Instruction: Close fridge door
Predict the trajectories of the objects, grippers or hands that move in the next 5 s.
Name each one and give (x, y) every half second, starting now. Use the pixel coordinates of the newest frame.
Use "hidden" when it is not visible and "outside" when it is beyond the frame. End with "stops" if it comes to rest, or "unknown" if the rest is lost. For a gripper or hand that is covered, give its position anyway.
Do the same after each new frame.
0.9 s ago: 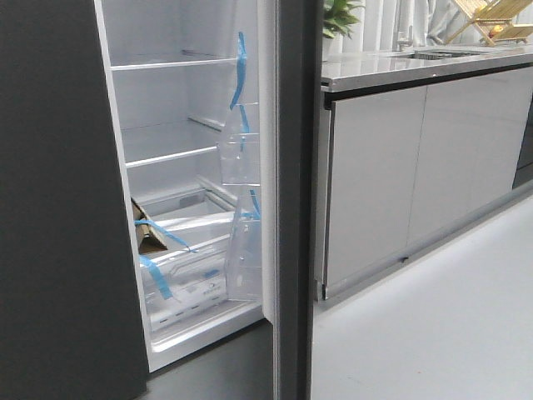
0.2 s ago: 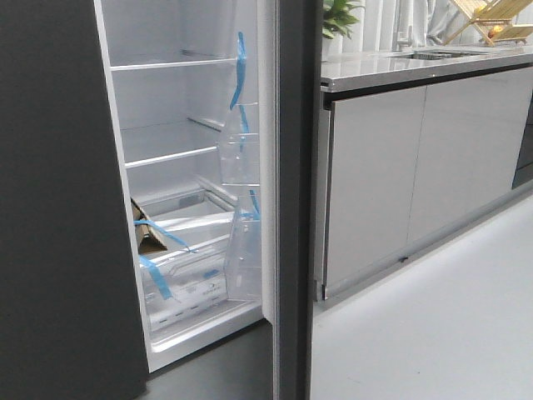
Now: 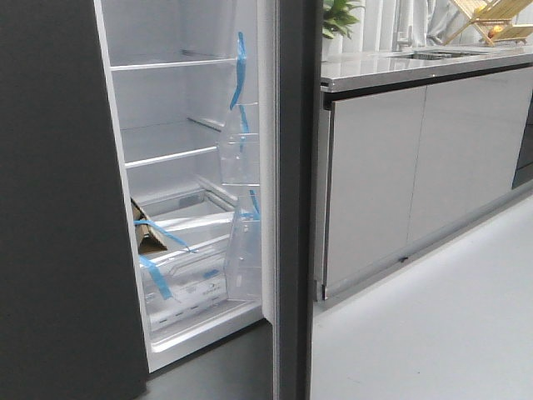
dark gray fridge door: (282, 195) (274, 195) (271, 197) (287, 201) (305, 205) (324, 205) (352, 204) (379, 202) (391, 202) stops

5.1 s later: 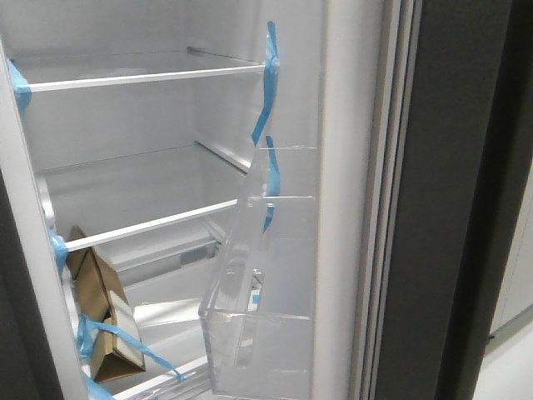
dark gray fridge door: (392, 202) (392, 202) (354, 200) (291, 198) (226, 193) (200, 193) (191, 193) stops

